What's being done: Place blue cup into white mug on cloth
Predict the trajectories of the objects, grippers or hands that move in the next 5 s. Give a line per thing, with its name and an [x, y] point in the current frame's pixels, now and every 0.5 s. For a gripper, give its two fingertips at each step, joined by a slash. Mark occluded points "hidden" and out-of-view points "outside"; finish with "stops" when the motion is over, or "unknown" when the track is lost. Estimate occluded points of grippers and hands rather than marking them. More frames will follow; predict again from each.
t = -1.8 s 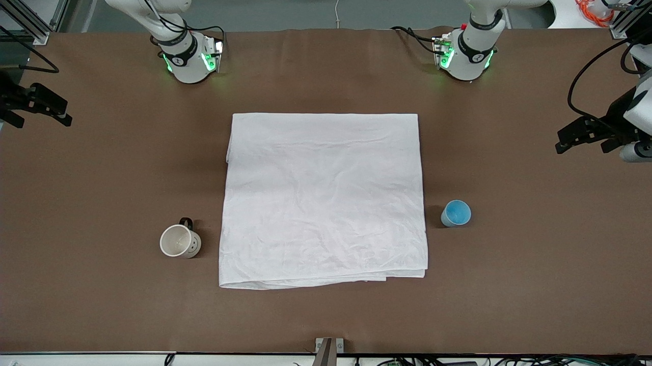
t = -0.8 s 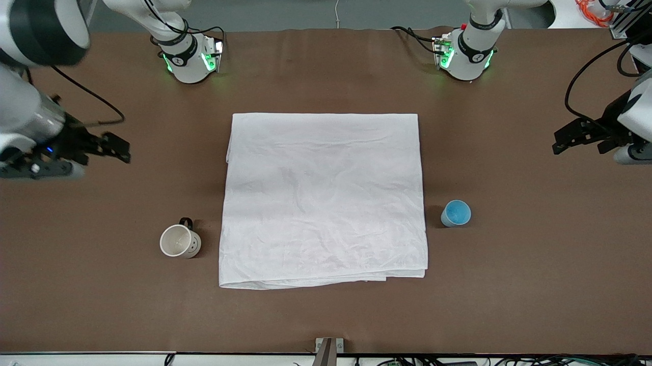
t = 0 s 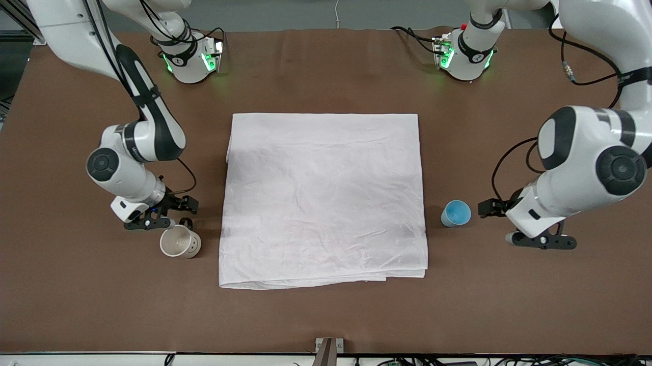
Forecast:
white mug with black handle: [180, 241] [180, 241] [180, 241] [181, 241] [218, 225] [265, 204] [307, 191] [324, 188] stops
blue cup: [455, 213] [455, 213] hidden hidden hidden hidden hidden hidden [437, 216] [405, 202] [352, 184]
robot's left gripper: [485, 214]/[520, 217] [444, 223]/[475, 225] [431, 219]/[458, 219] [428, 214]/[454, 213] [431, 213]/[451, 212] [437, 213]/[445, 213] [446, 216]/[447, 216] [460, 214]/[461, 214] [426, 211]/[427, 211] [388, 200]/[389, 201] [339, 178]/[340, 178]
robot's right gripper: [165, 213]/[192, 211] [173, 222]/[200, 221] [176, 225]/[197, 224] [180, 224]/[185, 223] [182, 224]/[188, 225] [245, 193]/[251, 194] [319, 164]/[325, 164] [317, 173]/[332, 175] [298, 160]/[328, 165] [162, 151]/[199, 158] [48, 122]/[88, 120]

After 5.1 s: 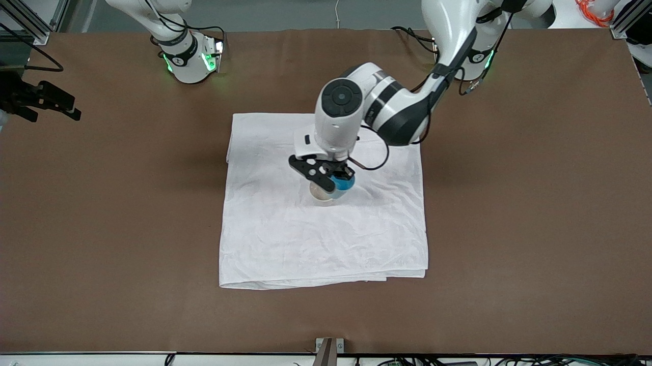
blue cup: [341, 183] [324, 185] stops
robot's left gripper: [329, 175]/[330, 175] [315, 176]/[315, 177] [315, 174]/[316, 175] [320, 174]/[321, 175] [321, 173]/[321, 173] [321, 173]/[324, 177] [315, 172]/[328, 184] [379, 201]/[406, 215] [476, 216]/[518, 224] [577, 187]/[625, 186] [578, 169]/[623, 167]
robot's right gripper: [38, 118]/[78, 117] [22, 125]/[65, 123] [24, 144]/[68, 141] [23, 137]/[67, 135] [24, 134]/[68, 133] stops

